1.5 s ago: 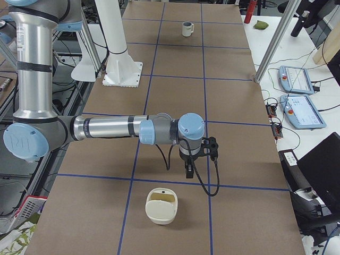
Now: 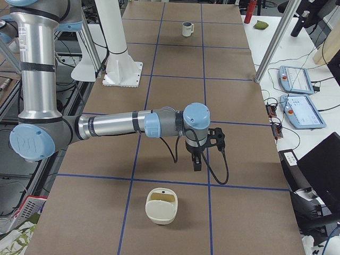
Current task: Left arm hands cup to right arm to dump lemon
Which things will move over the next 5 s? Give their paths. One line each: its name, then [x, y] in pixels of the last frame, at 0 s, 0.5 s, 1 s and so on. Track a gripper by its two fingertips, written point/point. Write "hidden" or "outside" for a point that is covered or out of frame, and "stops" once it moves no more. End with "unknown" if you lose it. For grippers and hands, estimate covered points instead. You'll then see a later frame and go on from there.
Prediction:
white mug: [188, 29] [188, 29] [188, 29] [188, 29] [188, 29] [190, 27] [192, 26] [202, 23] [211, 28] [216, 33] [216, 38]
robot's left gripper: [199, 0]/[198, 5] [194, 14]/[196, 18] [188, 20]/[190, 25] [186, 21]/[187, 26] [184, 24]/[186, 29] [184, 28]/[185, 29] [188, 25]/[188, 25] [199, 19]/[199, 19] [208, 23]/[208, 23] [214, 33]/[214, 33] [213, 41]/[214, 41]
robot's right gripper: [194, 149]/[196, 168] [194, 150]/[197, 168] [195, 149]/[198, 167] [195, 148]/[198, 166] [195, 148]/[198, 166] [196, 146]/[200, 165] [203, 138]/[208, 156] [212, 122]/[218, 138] [217, 101]/[223, 115] [215, 86]/[222, 96] [208, 70]/[216, 78]

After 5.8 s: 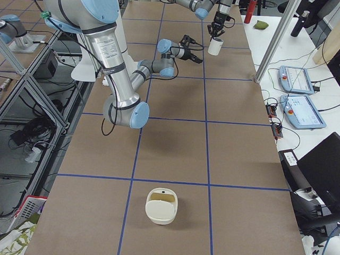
white mug: [215, 47] [210, 49] [206, 52] [202, 56] [200, 57] [198, 57] [197, 57] [197, 57] [198, 57] [202, 63] [214, 80]
robot's left gripper: [211, 44]/[211, 44] [205, 46]/[206, 46] [201, 49]/[201, 50] [198, 52]/[198, 52] [195, 53]/[195, 53] [194, 53]/[194, 53] [193, 53]/[193, 53] [192, 53]/[193, 53] [191, 51]/[196, 54] [197, 44]/[207, 48] [206, 40]/[217, 42]
robot's right gripper: [194, 56]/[202, 62] [193, 56]/[202, 61] [193, 55]/[202, 61] [193, 56]/[201, 61] [193, 56]/[201, 62] [193, 57]/[202, 63] [194, 58]/[202, 63] [194, 57]/[202, 63] [194, 57]/[201, 63] [197, 60]/[204, 66] [210, 77]/[216, 85]

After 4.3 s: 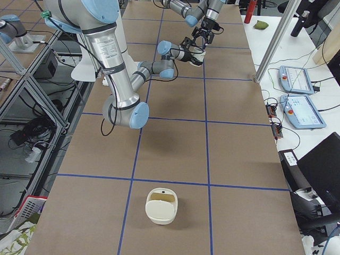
white mug: [198, 57] [210, 74] [221, 90] [214, 113] [198, 133] [182, 153] [171, 166] [165, 170] [159, 173] stops
yellow-green lemon: hidden hidden hidden hidden hidden hidden [167, 167] [161, 169] [156, 171] hidden hidden
robot's left gripper: [193, 46]/[203, 50] [203, 42]/[213, 45] [212, 38]/[222, 39] [216, 36]/[225, 37] [218, 34]/[227, 35] [217, 30]/[223, 32] [213, 21]/[216, 25] [212, 18]/[214, 22] stops
robot's right gripper: [195, 58]/[202, 64] [204, 70]/[211, 77] [218, 91]/[223, 99] [209, 113]/[215, 126] [190, 133]/[195, 148] [178, 150]/[180, 167] [167, 161]/[167, 180] [159, 164]/[156, 182] [159, 162]/[157, 179] [159, 162]/[156, 178] [161, 163]/[157, 176]

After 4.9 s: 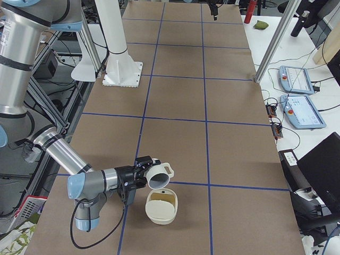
robot's right gripper: [161, 163]/[156, 177] [164, 165]/[158, 175] [163, 167]/[158, 174] [167, 169]/[160, 172] [170, 167]/[163, 168] [170, 168]/[163, 166] [170, 169]/[162, 164] [167, 172]/[160, 165] [165, 178]/[159, 169] [163, 178]/[157, 169] [163, 178]/[157, 167]

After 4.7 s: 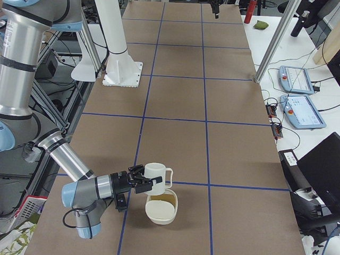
white mug: [156, 178] [157, 177] [157, 175] [157, 173] [158, 173] [158, 174] [159, 174] [162, 173] [188, 157] [220, 143] [247, 127]
robot's left gripper: [213, 16]/[216, 21] [213, 16]/[216, 21] [213, 16]/[216, 21] [213, 16]/[216, 21] [213, 16]/[216, 21] [213, 17]/[215, 21] [212, 17]/[214, 22] [211, 18]/[214, 23] [210, 20]/[212, 25] stops
robot's right gripper: [163, 178]/[157, 169] [163, 176]/[157, 166] [163, 172]/[157, 165] [163, 168]/[158, 166] [162, 164]/[159, 168] [159, 160]/[158, 173] [159, 163]/[160, 181] [163, 162]/[165, 181] [185, 150]/[188, 170] [218, 139]/[224, 157] [244, 128]/[253, 142]

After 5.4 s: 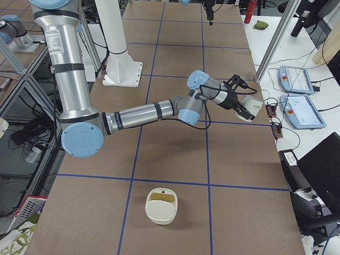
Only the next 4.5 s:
white mug: [250, 108] [233, 87] [219, 71] [213, 65] [206, 59] [201, 54] stops
robot's left gripper: [208, 22]/[210, 27] [206, 24]/[208, 28] [205, 25]/[208, 29] [202, 28]/[206, 30] [196, 32]/[200, 32] [195, 37]/[199, 37] [198, 44]/[202, 44] [197, 47]/[200, 47] [196, 49]/[198, 49] [197, 51]/[198, 51]
robot's right gripper: [245, 109]/[254, 119] [230, 85]/[238, 91] [213, 69]/[220, 73] [204, 58]/[210, 62] [201, 57]/[206, 60] stops

